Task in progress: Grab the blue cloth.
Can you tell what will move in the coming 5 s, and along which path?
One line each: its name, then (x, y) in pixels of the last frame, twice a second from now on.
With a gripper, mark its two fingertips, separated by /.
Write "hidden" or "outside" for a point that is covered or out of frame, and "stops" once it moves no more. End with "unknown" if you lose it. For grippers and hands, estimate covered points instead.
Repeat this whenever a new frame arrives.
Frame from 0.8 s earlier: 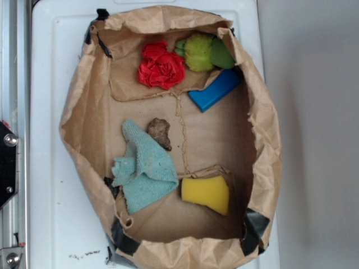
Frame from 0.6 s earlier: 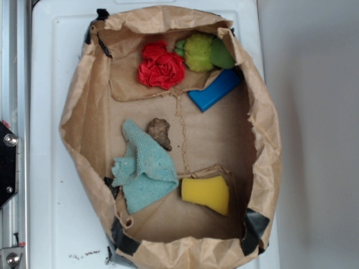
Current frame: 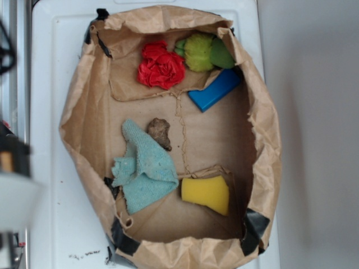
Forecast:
robot's right gripper: (20, 143)/(18, 233) (125, 131)/(129, 204) (177, 134)/(184, 196) (154, 156)/(157, 212) (149, 156)/(154, 212) (150, 156)/(155, 212) (172, 159)/(179, 212) (166, 161)/(170, 212) (145, 169)/(146, 217) (150, 178)/(149, 209) (152, 177)/(153, 196)

